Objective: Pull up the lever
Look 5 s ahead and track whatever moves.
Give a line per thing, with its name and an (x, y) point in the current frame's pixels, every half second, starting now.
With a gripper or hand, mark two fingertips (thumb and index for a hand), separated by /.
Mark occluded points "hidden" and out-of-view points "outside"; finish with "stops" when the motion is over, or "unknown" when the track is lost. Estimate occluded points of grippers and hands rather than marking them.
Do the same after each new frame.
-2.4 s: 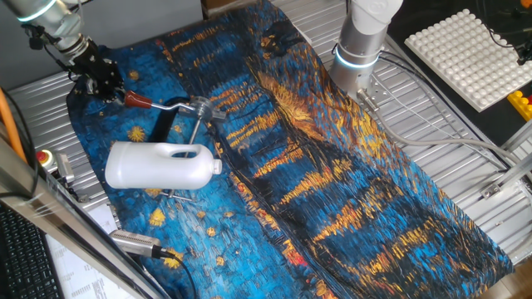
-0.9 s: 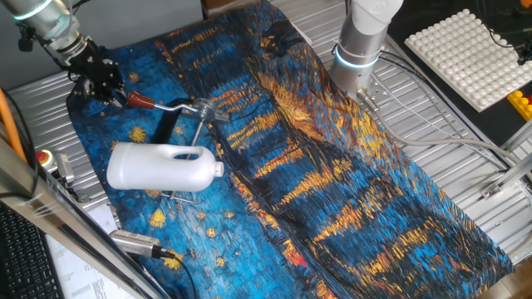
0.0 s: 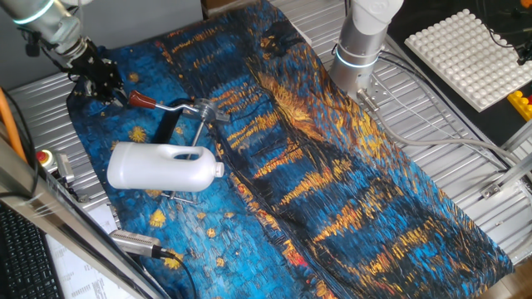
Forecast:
human hand: outside outside outside outside outside outside (253, 150)/(257, 141) (224, 116)/(228, 111) (225, 117)/(231, 115) (225, 118)/(229, 114) (225, 119)/(227, 112)

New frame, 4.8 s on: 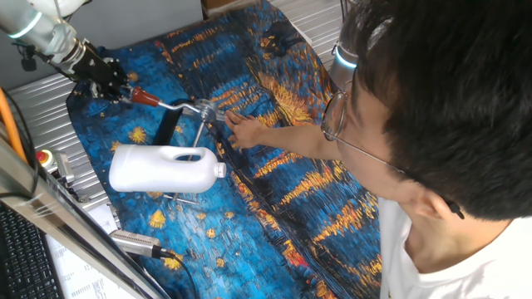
gripper: (133, 97)/(131, 103) (134, 96)/(131, 101) (135, 95)/(132, 101) (138, 97)/(135, 103) (142, 101)/(139, 107) (143, 101)/(140, 107) (139, 99)/(136, 105) stops

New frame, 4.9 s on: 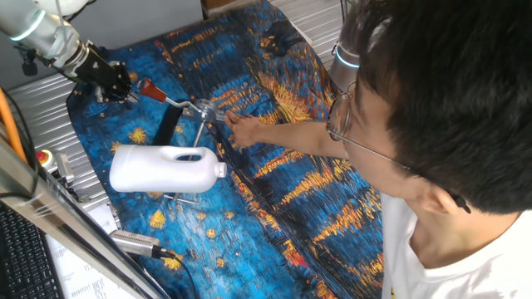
gripper: (137, 99)/(135, 105) (123, 98)/(120, 103) (129, 96)/(126, 102) (134, 93)/(131, 99) (140, 91)/(137, 97) (147, 90)/(145, 96) (148, 91)/(146, 96) (154, 89)/(151, 95) (159, 87)/(155, 92) (154, 84)/(151, 90) (146, 79)/(141, 84)

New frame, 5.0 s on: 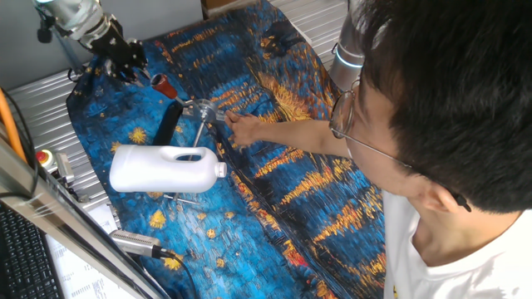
gripper: (147, 80)/(143, 86) (136, 78)/(136, 78) (125, 79)/(125, 79) (121, 80)/(121, 80) (120, 87)/(120, 87) (120, 95)/(120, 95) (119, 99)/(119, 99) (121, 99)/(121, 99) (127, 102)/(127, 102) (144, 100)/(144, 100) (146, 99)/(146, 99)

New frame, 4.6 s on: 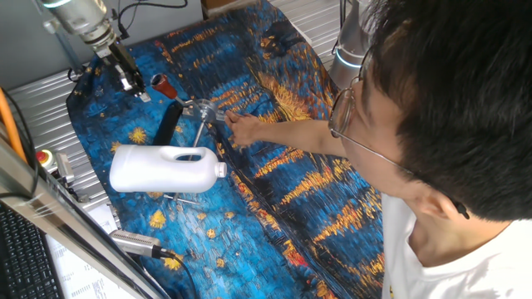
metal lever with red-brown handle: (189, 100) (189, 100) (189, 100) (190, 99) (193, 99) (195, 99) (198, 99) (199, 99) (199, 99) stops
gripper: (148, 99)/(148, 99) (147, 99)/(147, 99) (153, 99)/(153, 99) (159, 99)/(159, 99) (166, 101)/(166, 101) (172, 101)/(172, 101) (180, 100)/(180, 100) (179, 100)/(179, 100) (178, 101)/(178, 101) (180, 101)/(180, 101) (187, 105)/(187, 105)

